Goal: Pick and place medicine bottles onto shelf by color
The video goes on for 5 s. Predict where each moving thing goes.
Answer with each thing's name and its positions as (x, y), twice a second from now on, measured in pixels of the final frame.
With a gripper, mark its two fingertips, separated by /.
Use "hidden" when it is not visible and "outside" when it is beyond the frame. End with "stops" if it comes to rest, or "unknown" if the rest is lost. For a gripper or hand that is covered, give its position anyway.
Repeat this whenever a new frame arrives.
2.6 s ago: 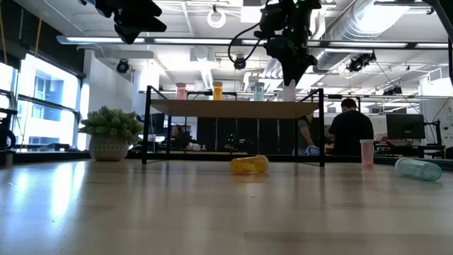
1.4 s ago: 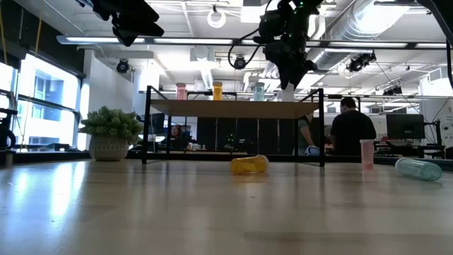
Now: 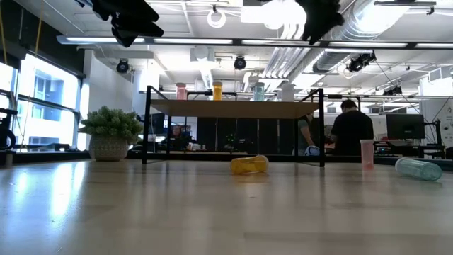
translucent teal medicine bottle: (418, 169) (418, 169) (418, 169) (418, 169) (418, 169) (418, 169) (418, 169) (417, 169) (397, 169) (344, 155) (282, 105)
robot's right gripper: (303, 42)/(310, 45) (335, 57)/(344, 62) (362, 76)/(374, 83) (389, 87)/(407, 95) (397, 112)/(419, 117) (404, 143)/(429, 144) (404, 169)/(430, 167) (414, 182)/(434, 179) (405, 181)/(416, 180) (346, 172)/(354, 174) (265, 111)/(270, 120)

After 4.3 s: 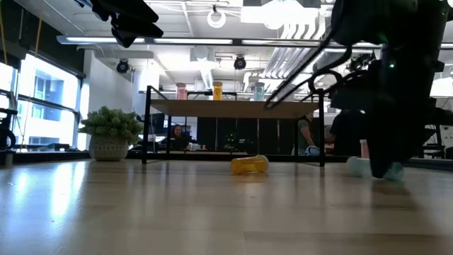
translucent teal medicine bottle: (374, 169) (299, 135) (258, 61) (226, 1) hidden hidden hidden hidden hidden hidden (217, 3)
robot's left gripper: (162, 35)/(158, 21) (163, 36)/(157, 20) (170, 25)/(163, 3) (178, 7)/outside outside outside outside outside outside outside outside
robot's right gripper: (377, 179)/(386, 179) (298, 144)/(305, 151) (232, 58)/(236, 70) outside outside outside outside outside outside outside (210, 7)/(217, 22)

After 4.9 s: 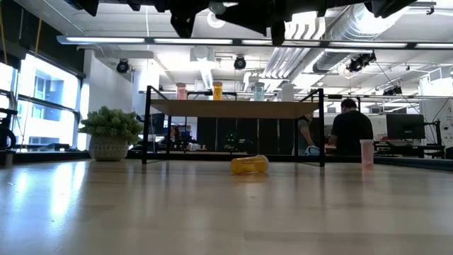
translucent teal medicine bottle: (217, 2) (219, 8) (222, 14) (222, 21) (222, 21) (221, 13) (218, 14) (217, 19) (218, 19) (218, 16) (218, 11)
robot's left gripper: outside (227, 14)/(228, 5) (227, 16)/(227, 8) (225, 22)/(226, 14) (224, 26)/(226, 17) (227, 14)/(228, 4) (226, 18)/(227, 9) (225, 22)/(225, 13) (225, 22)/(226, 13) (226, 20)/(226, 11) (228, 9)/outside
robot's right gripper: outside/(215, 15) (223, 27)/(231, 38) (225, 21)/(233, 34) (228, 19)/(236, 32) (229, 14)/(236, 26) (224, 6)/(231, 20) (223, 4)/(228, 18) outside outside outside outside

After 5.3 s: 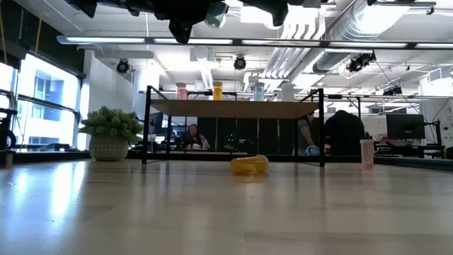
translucent teal medicine bottle: (218, 8) (218, 8) (219, 8) (219, 9) (219, 9) (219, 10) (219, 11) (219, 12) (229, 15) (249, 22) (271, 30)
robot's left gripper: (228, 8)/outside (228, 9)/outside (228, 9)/outside (228, 10)/(227, 0) (228, 11)/(227, 1) (228, 12)/(227, 2) (228, 12)/(227, 2) (228, 13)/(227, 4) (225, 26)/(226, 13) (223, 28)/(224, 16) (209, 14)/(209, 1)
robot's right gripper: outside outside outside outside outside outside outside outside outside/(226, 5) (246, 6)/(249, 11) (266, 19)/(270, 22)

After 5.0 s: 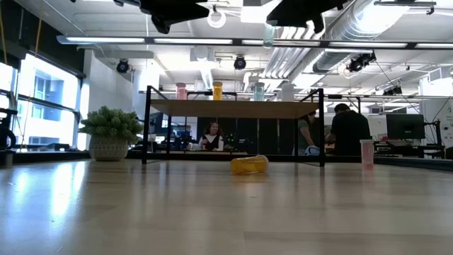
translucent teal medicine bottle: (271, 30) (278, 63) (271, 75) (262, 85) stops
robot's left gripper: (209, 14)/(209, 1) (204, 8)/outside (204, 7)/outside (203, 9)/outside (203, 9)/outside (203, 9)/outside (203, 9)/outside (203, 9)/outside (203, 10)/outside (203, 10)/outside (195, 26)/(193, 14)
robot's right gripper: (266, 19)/(270, 22) (273, 53)/(277, 56) (265, 69)/(269, 71) (258, 75)/(262, 77) (258, 77)/(262, 79) (257, 78)/(261, 80) (257, 78)/(262, 81) (257, 77)/(263, 79) (257, 75)/(262, 78) (256, 68)/(261, 71) (270, 36)/(275, 41)

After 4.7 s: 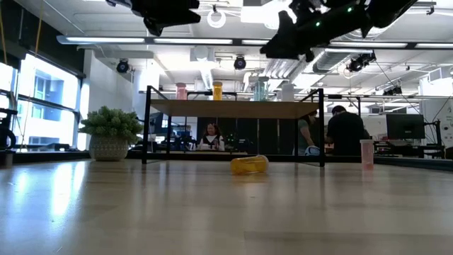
orange medicine bottle: (249, 165) (249, 165) (249, 165) (249, 165) (249, 165) (249, 165) (249, 165) (249, 165) (249, 165) (252, 165) (240, 143)
robot's left gripper: (201, 17)/(200, 5) (187, 29)/(183, 14) (183, 45)/(181, 28) (216, 66)/(220, 54) (235, 109)/(243, 105) (244, 126)/(253, 126) (243, 131)/(252, 131) (240, 147)/(250, 148) (238, 169)/(248, 172) (243, 172)/(246, 173) (232, 162)/(234, 163)
robot's right gripper: (260, 53)/(265, 57) (280, 27)/(283, 34) (293, 29)/(294, 39) (296, 36)/(295, 47) (296, 39)/(296, 50) (296, 39)/(296, 50) (296, 39)/(296, 50) (296, 39)/(296, 50) (296, 39)/(296, 50) (296, 39)/(296, 50) (288, 26)/(289, 39)

